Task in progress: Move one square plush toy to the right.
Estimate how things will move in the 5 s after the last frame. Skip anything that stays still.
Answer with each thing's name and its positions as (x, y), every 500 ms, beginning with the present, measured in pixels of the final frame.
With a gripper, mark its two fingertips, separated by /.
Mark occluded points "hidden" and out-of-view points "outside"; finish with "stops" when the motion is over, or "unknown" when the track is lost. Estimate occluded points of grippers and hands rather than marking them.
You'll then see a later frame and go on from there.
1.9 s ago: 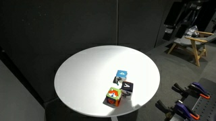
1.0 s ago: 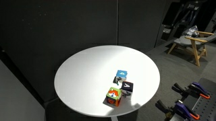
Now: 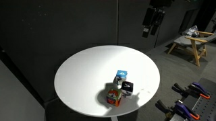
gripper: (152, 35)/(145, 38) (145, 39)/(140, 43) (140, 43)/(136, 49) (138, 45)/(135, 51) (136, 45)/(133, 52) (130, 51)/(126, 57) (128, 58)/(125, 65) (128, 61)/(125, 68) (124, 64)/(121, 71) (122, 68)/(119, 74) (122, 70)/(119, 77)

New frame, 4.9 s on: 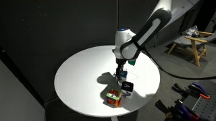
blue-topped patterned plush cube: (121, 76) (122, 76) (125, 72) (129, 68) (132, 64) (135, 63) (136, 64) (136, 63) (137, 59) (139, 58) (140, 62)
gripper: (122, 70)/(119, 77) (123, 71)/(120, 76) (122, 67)/(120, 69) (126, 62)/(124, 63) (133, 59)/(131, 60) (136, 59)/(135, 59) (136, 59)/(135, 60) (137, 59)/(135, 59) (138, 55)/(136, 55) (142, 53)/(140, 53) (143, 58)/(141, 57)

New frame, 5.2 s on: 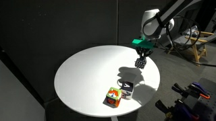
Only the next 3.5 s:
blue-topped patterned plush cube: (141, 63) (141, 66) (141, 69) stops
gripper: (143, 60)/(141, 60) (143, 65)/(141, 64) (145, 66)/(139, 64) (148, 65)/(138, 63) (152, 61)/(140, 61) (155, 57)/(142, 59) (159, 52)/(146, 56) (163, 50)/(151, 53)

